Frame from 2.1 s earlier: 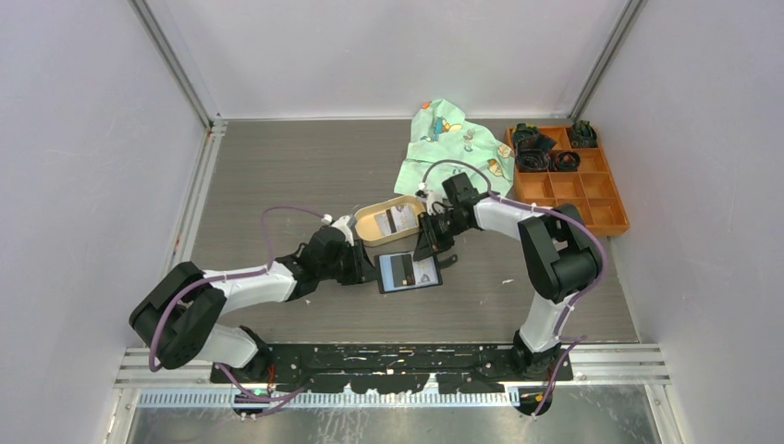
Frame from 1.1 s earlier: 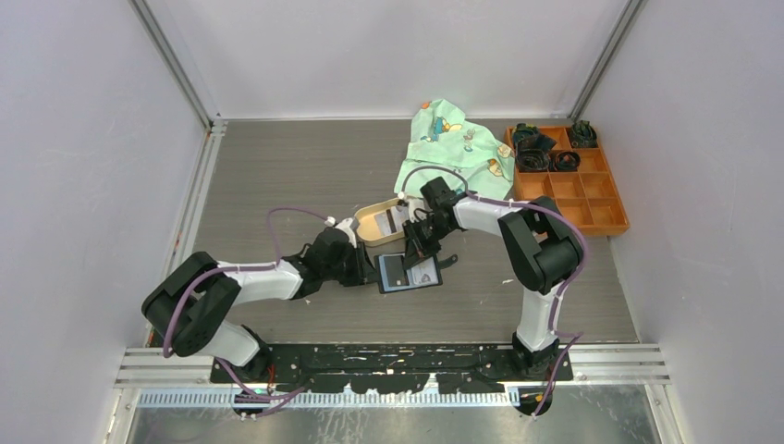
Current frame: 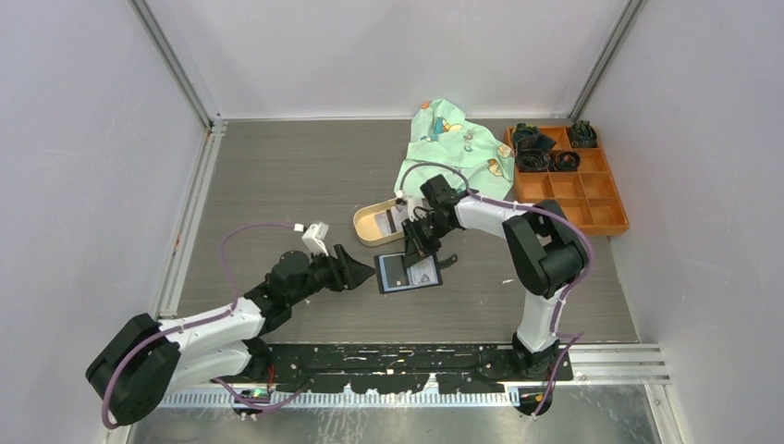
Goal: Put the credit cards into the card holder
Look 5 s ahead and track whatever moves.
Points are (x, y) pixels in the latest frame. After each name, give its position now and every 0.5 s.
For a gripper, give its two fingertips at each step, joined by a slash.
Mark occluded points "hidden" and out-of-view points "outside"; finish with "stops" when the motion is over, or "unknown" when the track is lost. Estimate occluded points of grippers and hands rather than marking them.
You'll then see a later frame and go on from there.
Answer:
robot's left gripper: (361, 269)/(373, 269) (372, 274)/(381, 273) (381, 274)/(387, 273) (386, 273)/(390, 271) (384, 273)/(390, 271) (383, 274)/(389, 272) (386, 274)/(392, 272) (388, 273)/(393, 271) (396, 267)/(400, 266) (399, 266)/(403, 265) (404, 266)/(408, 265)

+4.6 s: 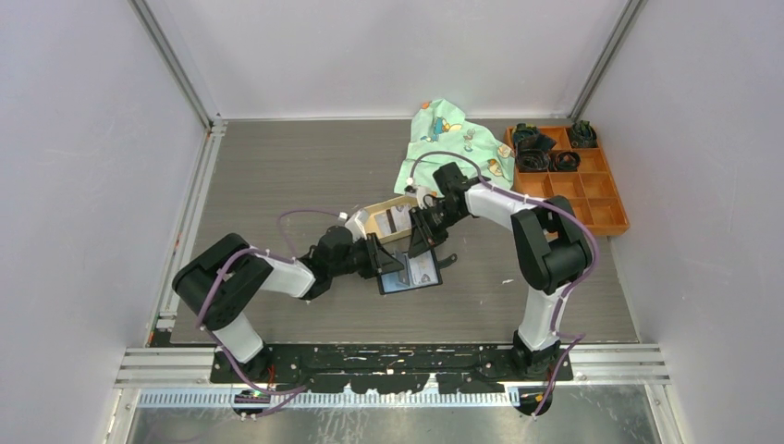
black credit card: (404, 269) hidden hidden hidden hidden hidden hidden hidden (414, 268) (419, 267) (421, 267)
robot's left gripper: (400, 267)/(403, 266) (405, 266)/(409, 264) (406, 266)/(410, 264) (407, 264)/(410, 263) (408, 264)/(409, 263) (410, 264)/(410, 264) (409, 264)/(411, 264) (409, 265)/(410, 265) (404, 273)/(407, 271) (395, 276)/(399, 274) (368, 256)/(384, 261)

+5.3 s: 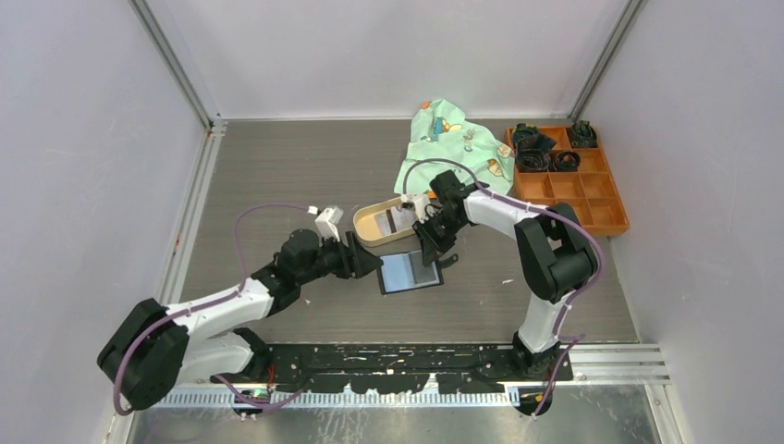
robot's left gripper: (369, 258)/(381, 260) (368, 229)/(380, 227) (376, 222)/(391, 215) (383, 220)/(399, 211) (388, 220)/(401, 212) (401, 214)/(409, 208) (412, 207)/(417, 203) (414, 213)/(421, 207) (418, 214)/(419, 213) (401, 218)/(404, 216) (401, 217)/(406, 213)
robot's right gripper: (425, 263)/(427, 262) (413, 222)/(430, 200) (418, 200)/(436, 197) (423, 203)/(439, 202) (425, 203)/(440, 202) (426, 202)/(441, 202) stops

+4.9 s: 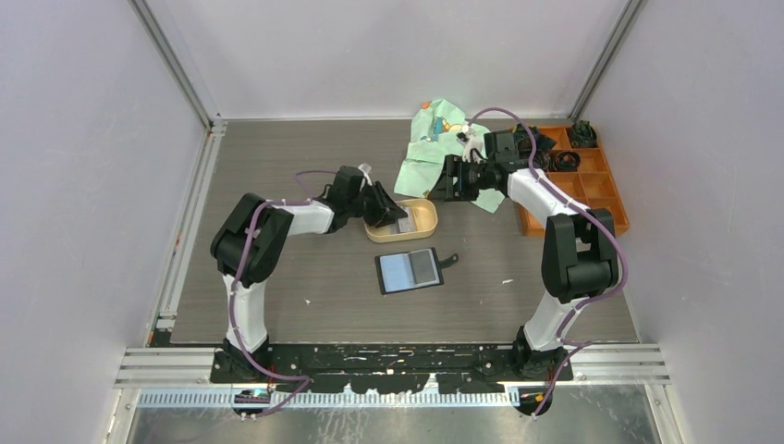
black credit card: hidden hidden (402, 221) (392, 216) (393, 250) (396, 264) (400, 276) (402, 280) stops
robot's left gripper: (402, 219)/(406, 214) (398, 218)/(401, 215) (395, 220)/(396, 220) (388, 214)/(389, 214) (387, 249)/(388, 249) (388, 269)/(388, 269) (394, 276)/(395, 277) (401, 275)/(401, 276) (399, 275)/(403, 285) (407, 278)/(407, 280) (403, 276)/(403, 277)
robot's right gripper: (429, 197)/(444, 198) (429, 197)/(444, 199) (429, 198)/(443, 199) (429, 208)/(439, 200) (432, 240)/(434, 222) (428, 254)/(427, 234) (419, 264)/(417, 245) (411, 268)/(411, 266) (412, 272)/(412, 272) (412, 273)/(412, 273) (415, 281)/(412, 266)

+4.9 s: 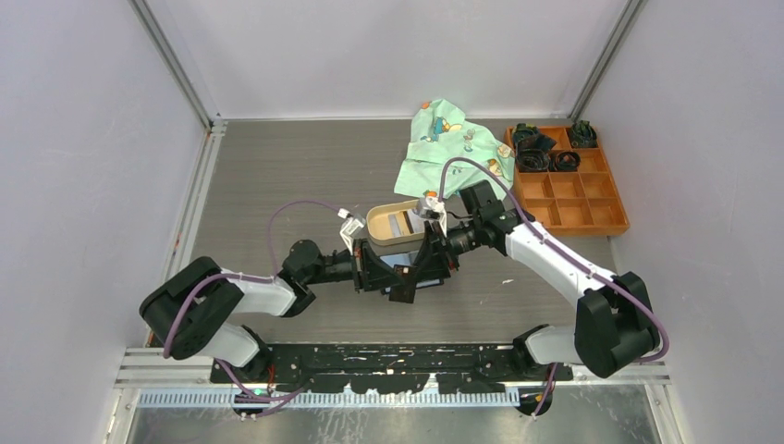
black credit card: (403, 285) (386, 281) (387, 283) (392, 273) (396, 266) (398, 266) (399, 266) (401, 269) (403, 270) stops
robot's left gripper: (404, 278)/(404, 278) (384, 276)/(384, 276) (386, 278)/(386, 278) (392, 266)/(393, 265) (394, 262)/(395, 261) (394, 258)/(394, 258) (394, 261)/(394, 260) (398, 265)/(399, 265) (403, 266)/(403, 266) stops
robot's right gripper: (413, 279)/(411, 270) (437, 281)/(435, 247) (445, 287)/(442, 255) (444, 287)/(442, 259) (437, 283)/(434, 263) stops

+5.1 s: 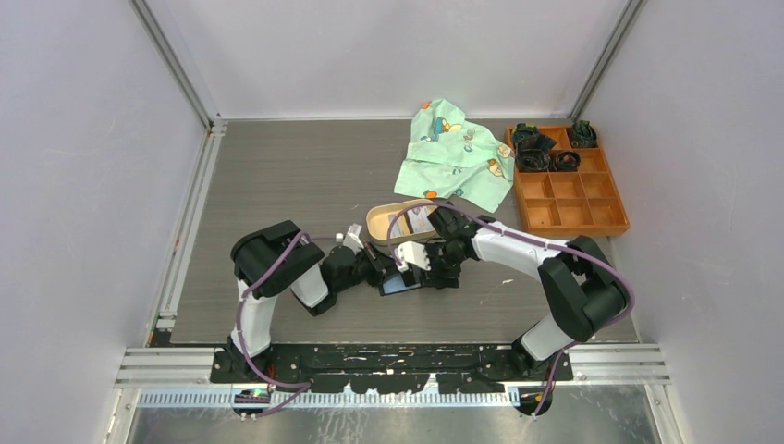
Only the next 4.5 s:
robot's right gripper: (437, 287)/(434, 266) (432, 280)/(429, 262) (398, 285)/(398, 285) (396, 282)/(396, 282) (399, 280)/(399, 280) (408, 275)/(408, 275) (418, 269)/(418, 269) (436, 260)/(436, 260) (437, 268)/(437, 267) (437, 270)/(437, 269)

